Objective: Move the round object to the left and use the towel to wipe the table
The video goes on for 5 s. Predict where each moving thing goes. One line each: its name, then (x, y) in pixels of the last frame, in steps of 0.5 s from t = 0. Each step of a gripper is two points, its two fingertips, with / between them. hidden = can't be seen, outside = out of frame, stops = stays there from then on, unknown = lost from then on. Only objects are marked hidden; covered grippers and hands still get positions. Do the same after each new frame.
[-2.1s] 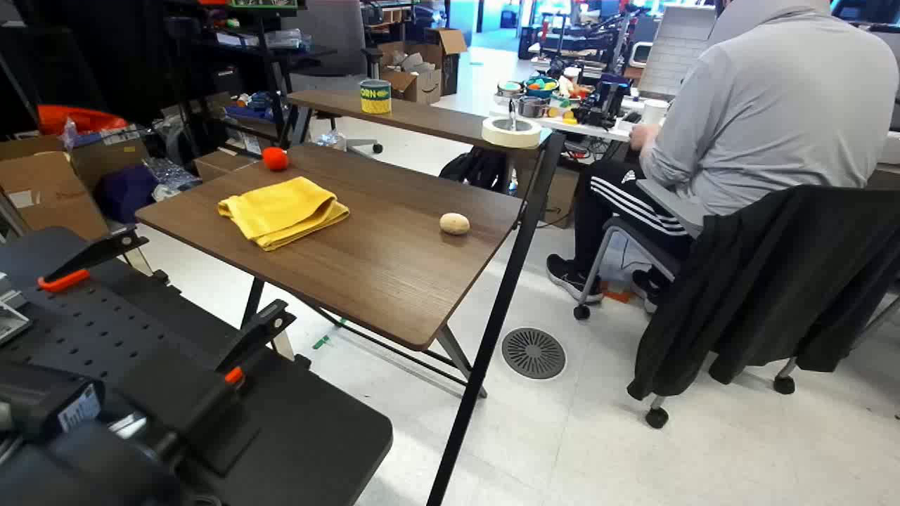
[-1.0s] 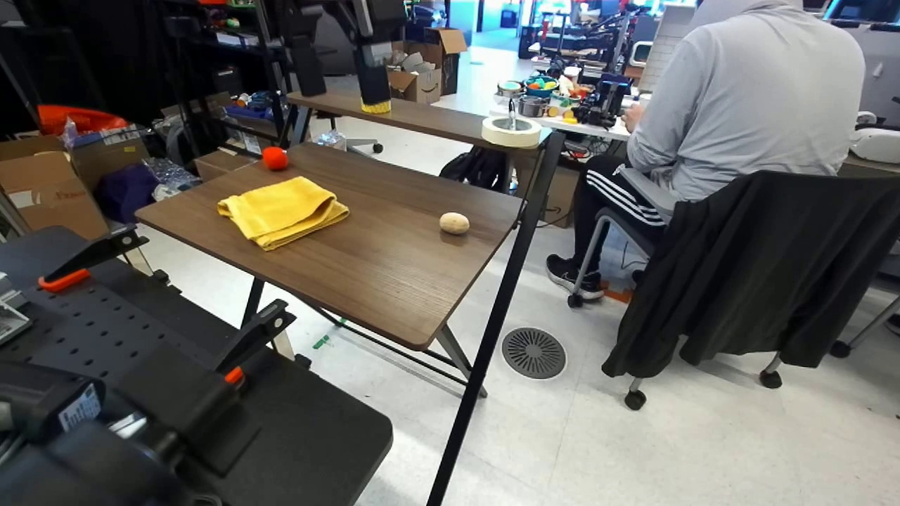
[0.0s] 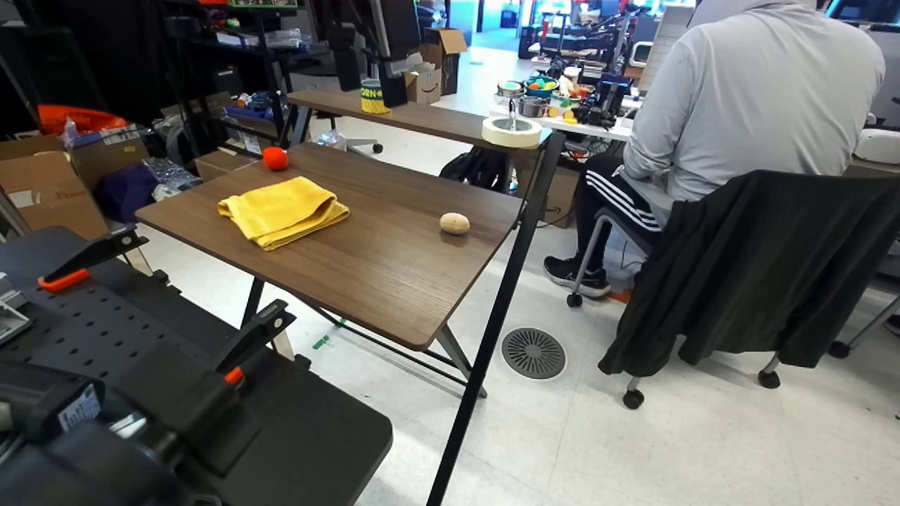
beige potato: (454, 224) (454, 224) (454, 224) (454, 224) (454, 224) (454, 224) (454, 224) (446, 217) (428, 204) (410, 191) (321, 157)
gripper: (397, 104)/(355, 91) (421, 184)/(396, 171) (431, 208)/(398, 196) (432, 207)/(399, 194) (465, 224)/(434, 205) (471, 233)/(446, 207) (471, 228)/(447, 200) (455, 232)/(440, 201) (462, 243)/(454, 219) (439, 220)/(436, 212) (333, 168)/(330, 163)

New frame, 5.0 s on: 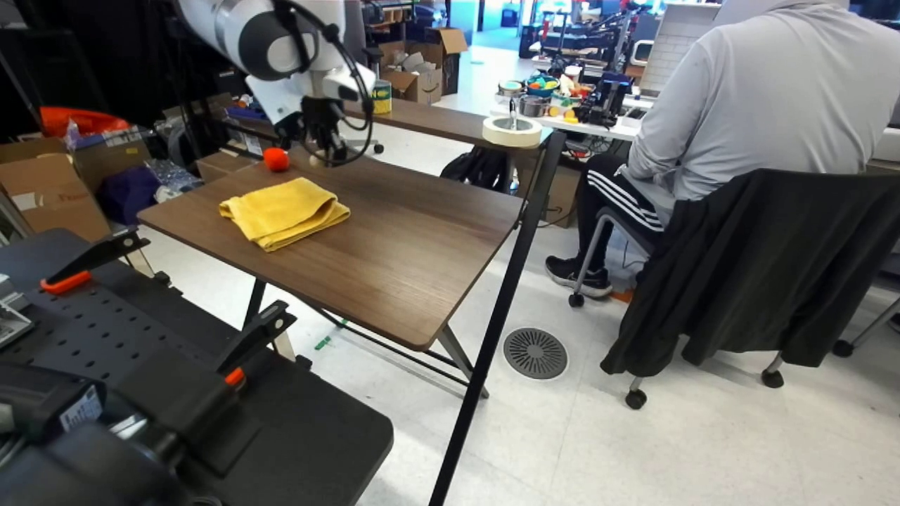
beige potato: (321, 157) (215, 187) (169, 190) (208, 173) (221, 176) (222, 188) (222, 201) stops
gripper: (333, 168)/(330, 163) (227, 197)/(222, 193) (189, 200)/(182, 197) (231, 180)/(224, 178) (235, 191)/(228, 189) (227, 202)/(213, 198) (258, 178)/(222, 172) (308, 182)/(271, 177) (322, 218)/(286, 209) (321, 198)/(285, 189) (327, 231)/(294, 221)

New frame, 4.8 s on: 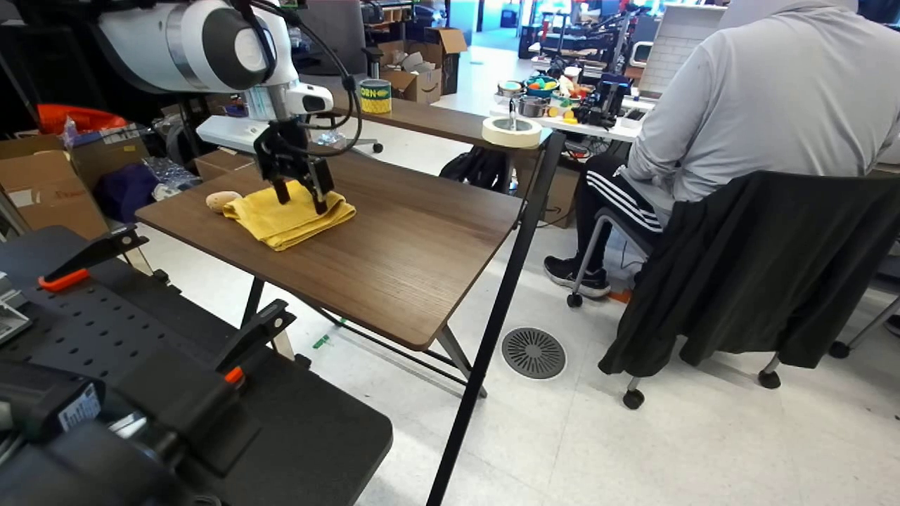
yellow towel: (288, 212) (301, 218) (359, 220) (368, 221) (368, 221) (368, 221) (380, 227) (427, 238) (425, 224) (391, 201) (428, 212)
gripper: (322, 211)/(287, 202) (333, 229)/(301, 219) (422, 230)/(394, 218) (414, 196)/(389, 182) (384, 204)/(360, 190) (374, 224)/(351, 210) (372, 250)/(352, 232) (434, 271)/(421, 245) (424, 251)/(415, 226) (373, 217)/(363, 198) (445, 244)/(439, 222)

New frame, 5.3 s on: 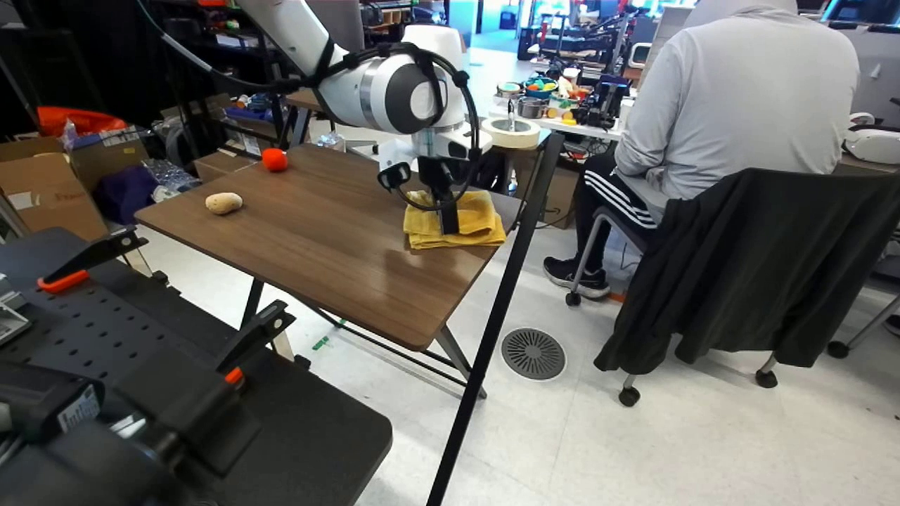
yellow towel: (453, 219) (386, 194) (367, 200) (375, 223) (382, 234) (365, 236) (322, 227) (297, 224) (326, 248) (355, 266) (339, 236)
gripper: (450, 246)/(442, 224) (374, 211)/(360, 195) (371, 221)/(358, 206) (367, 247)/(353, 233) (365, 246)/(348, 235) (403, 275)/(389, 260) (375, 265)/(358, 247) (289, 242)/(266, 226) (332, 275)/(316, 254) (361, 302)/(348, 276) (338, 258)/(321, 237)

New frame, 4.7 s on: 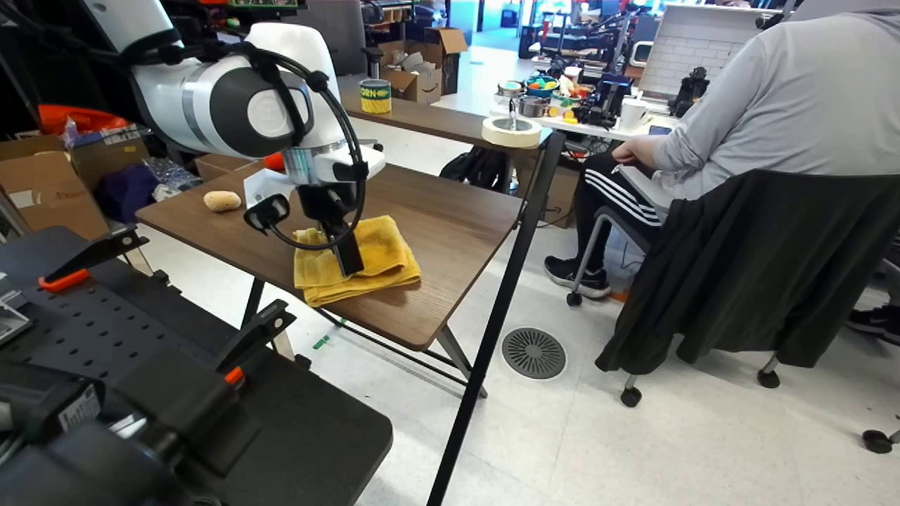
yellow towel: (354, 260) (332, 218) (402, 228) (393, 215) (376, 205) (356, 196) (341, 189) (343, 186) (344, 181) (343, 181) (370, 195)
gripper: (354, 286)/(340, 261) (333, 240)/(316, 221) (403, 249)/(390, 229) (414, 249)/(402, 228) (366, 209)/(353, 191) (356, 214)/(337, 197) (344, 211)/(325, 196) (347, 209)/(328, 194) (357, 202)/(336, 189) (349, 201)/(328, 188) (372, 219)/(360, 205)

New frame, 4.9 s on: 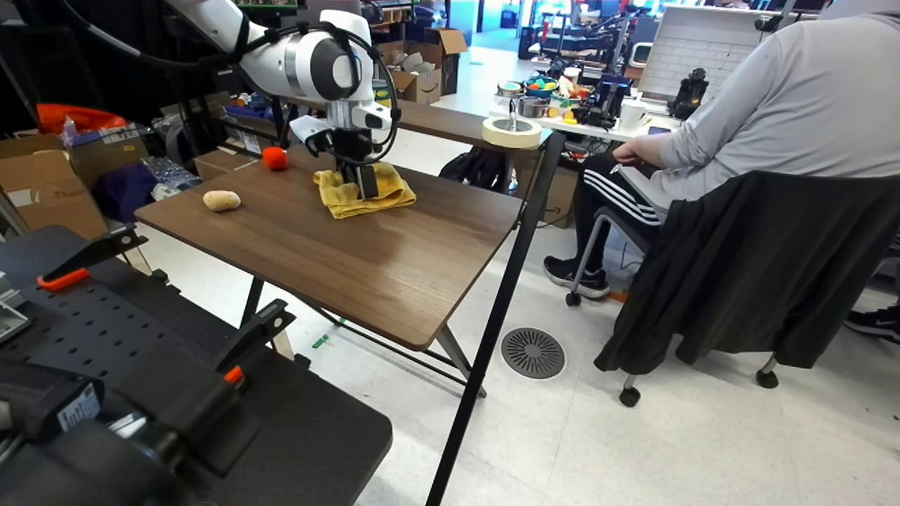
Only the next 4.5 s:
yellow towel: (363, 190) (390, 208) (365, 214) (335, 218) (341, 234) (356, 252) (365, 262) (335, 220) (392, 226) (400, 224)
gripper: (366, 214)/(352, 200) (389, 233)/(379, 216) (382, 231)/(371, 209) (337, 240)/(329, 216) (299, 248)/(289, 224) (332, 274)/(331, 250) (355, 290)/(359, 265) (321, 244)/(317, 222) (383, 251)/(379, 229) (397, 252)/(393, 228)

